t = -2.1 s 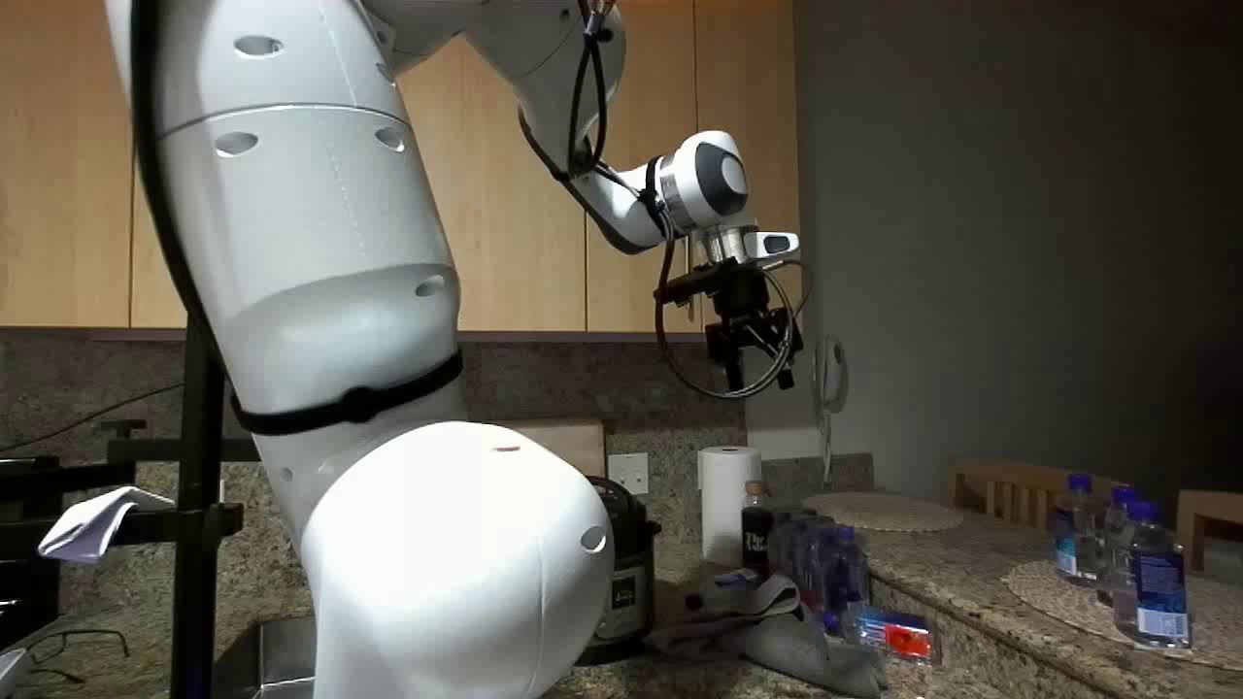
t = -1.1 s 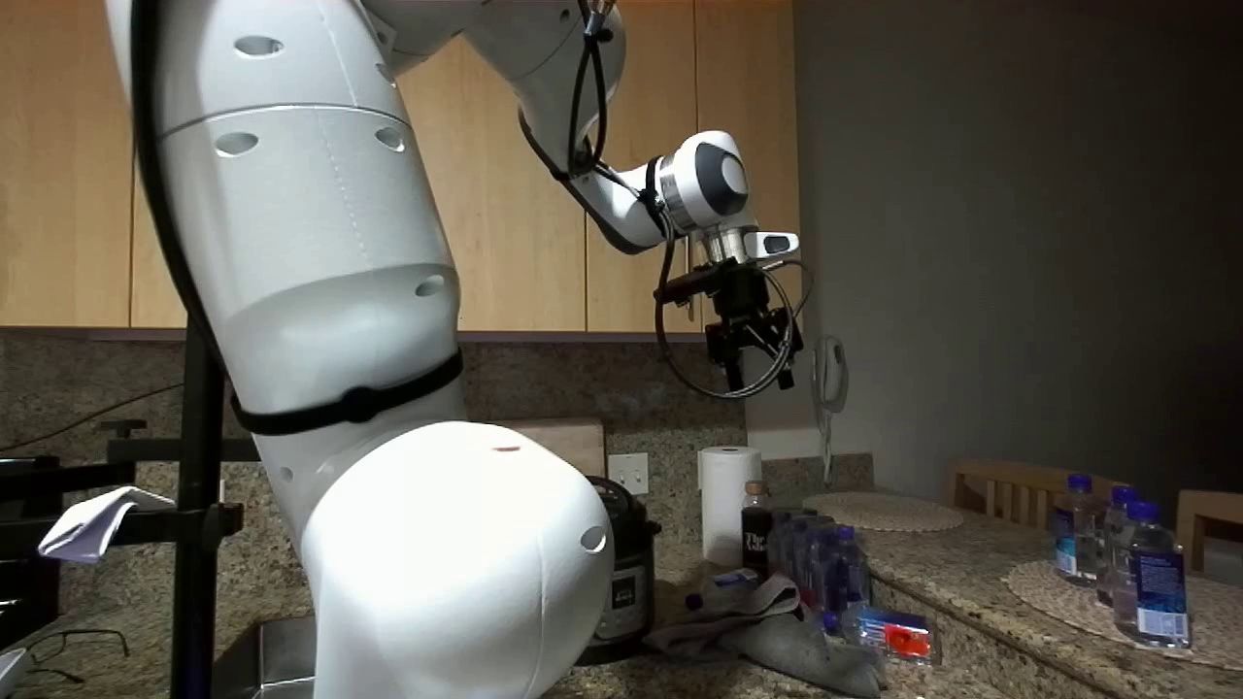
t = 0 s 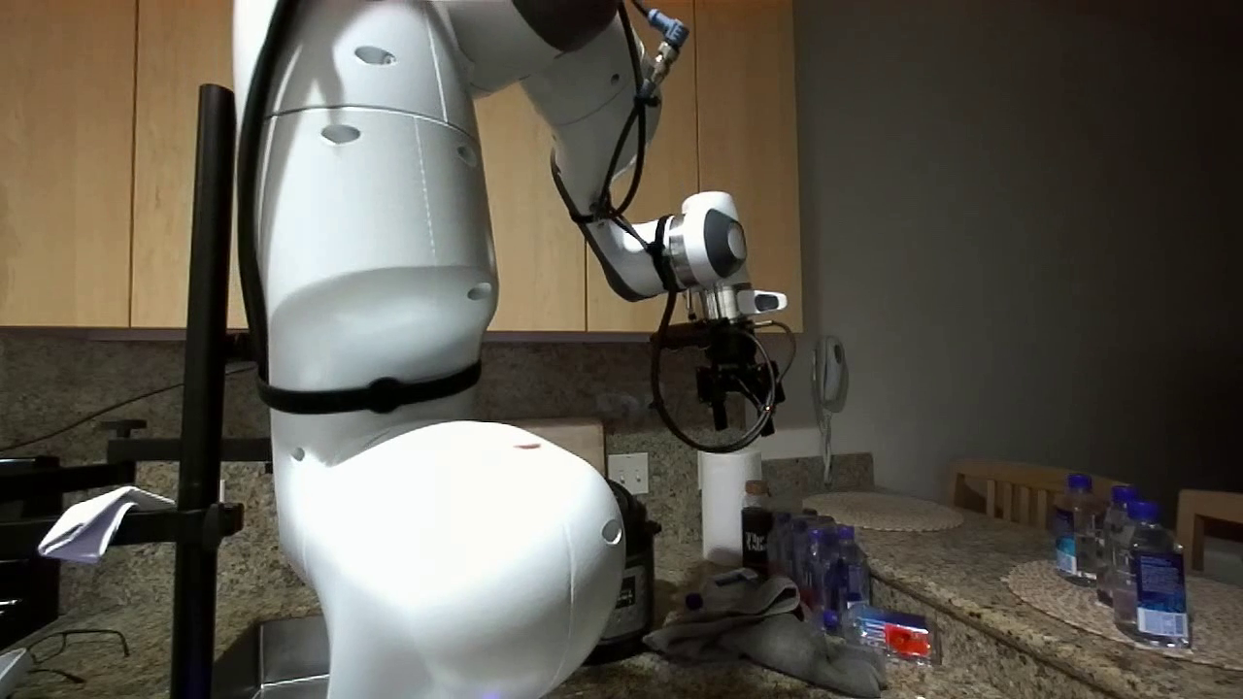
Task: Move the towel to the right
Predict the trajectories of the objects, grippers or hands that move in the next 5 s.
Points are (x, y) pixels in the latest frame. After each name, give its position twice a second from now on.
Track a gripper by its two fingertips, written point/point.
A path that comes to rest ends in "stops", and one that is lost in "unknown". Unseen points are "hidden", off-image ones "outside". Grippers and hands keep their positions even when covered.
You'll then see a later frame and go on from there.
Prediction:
gripper: (767, 434)/(725, 430) (756, 452)/(717, 445) (738, 467)/(705, 457) (756, 495)/(727, 482) (772, 520)/(743, 507) (772, 520)/(743, 506) (779, 516)/(749, 502) (791, 528)/(757, 509) (800, 545)/(761, 522) (815, 570)/(772, 547) (811, 592)/(768, 567)

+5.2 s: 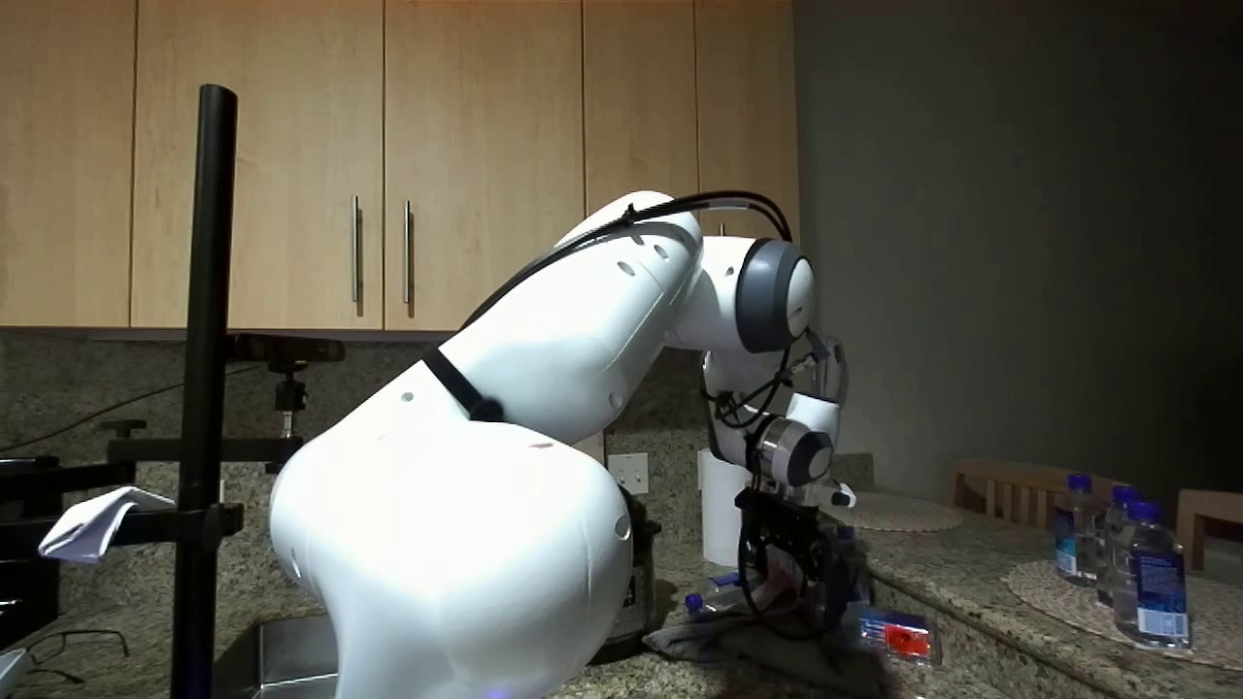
gray towel: (773, 637) (773, 637) (773, 637) (773, 636) (771, 628) (772, 610) (778, 594) (794, 589) (817, 583) (854, 582) (885, 591)
gripper: (803, 593)/(761, 568) (780, 602)/(754, 584) (768, 601)/(763, 598) (760, 589)/(756, 586) (756, 559)/(752, 557) (764, 523)/(760, 521) (779, 507)/(775, 505) (806, 499)/(802, 498) (850, 496)/(845, 495) (885, 475)/(880, 474) (891, 465)/(886, 464)

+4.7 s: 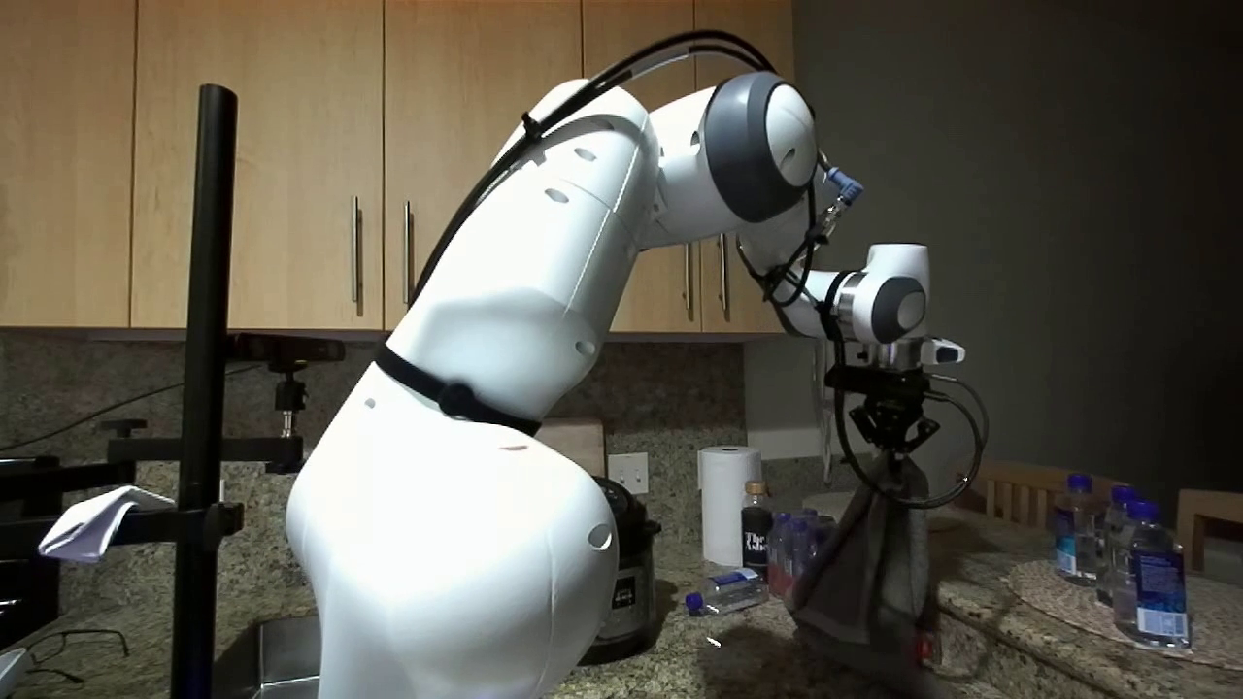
gray towel: (868, 582) (893, 596) (918, 609) (945, 624) (985, 665) (1012, 681) (1045, 688) (1063, 691) (1102, 693) (1116, 687) (1126, 680)
gripper: (893, 471)/(888, 469) (896, 461)/(891, 459) (923, 446)/(917, 445) (947, 473)/(941, 471) (1002, 572)/(994, 569) (999, 596)/(991, 593) (1067, 643)/(1059, 639) (1078, 675)/(1068, 671) outside (1160, 675)/(1146, 673) (1152, 646)/(1138, 644)

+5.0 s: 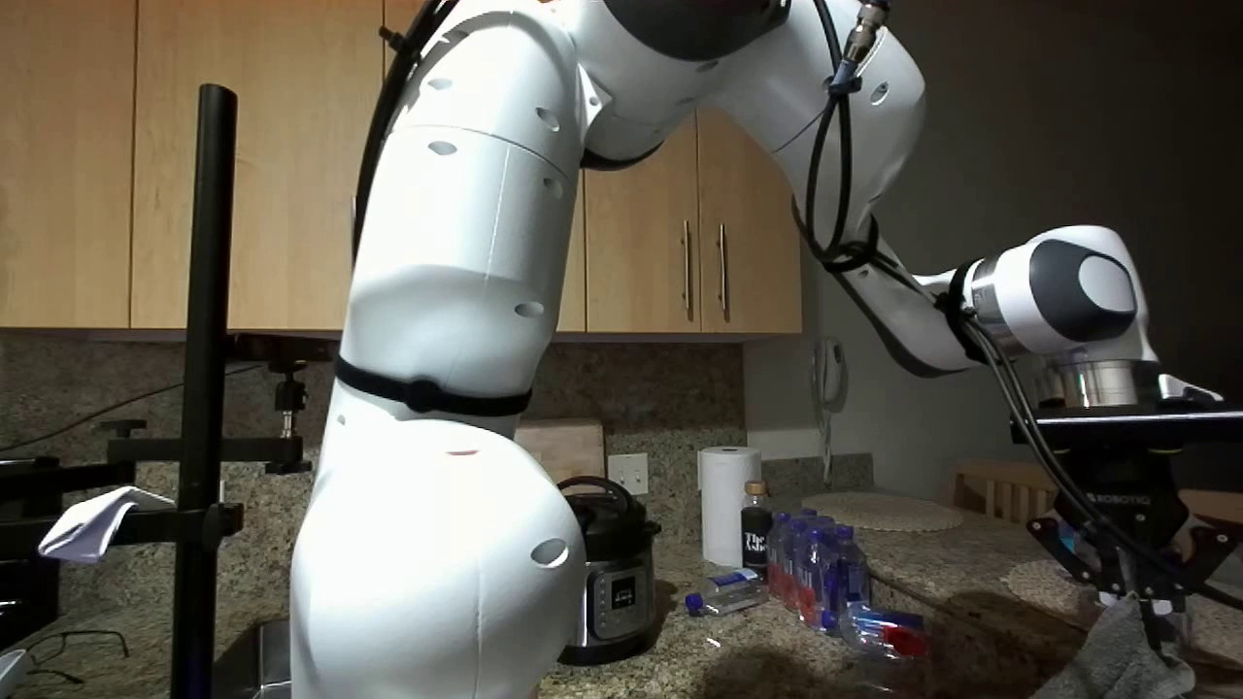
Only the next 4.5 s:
gripper: (1152, 646)/(1138, 644) (1145, 646)/(1132, 644) outside outside outside outside/(956, 692) (993, 620)/(895, 597) (898, 565)/(819, 553) (891, 518)/(826, 517) (917, 482)/(855, 483)

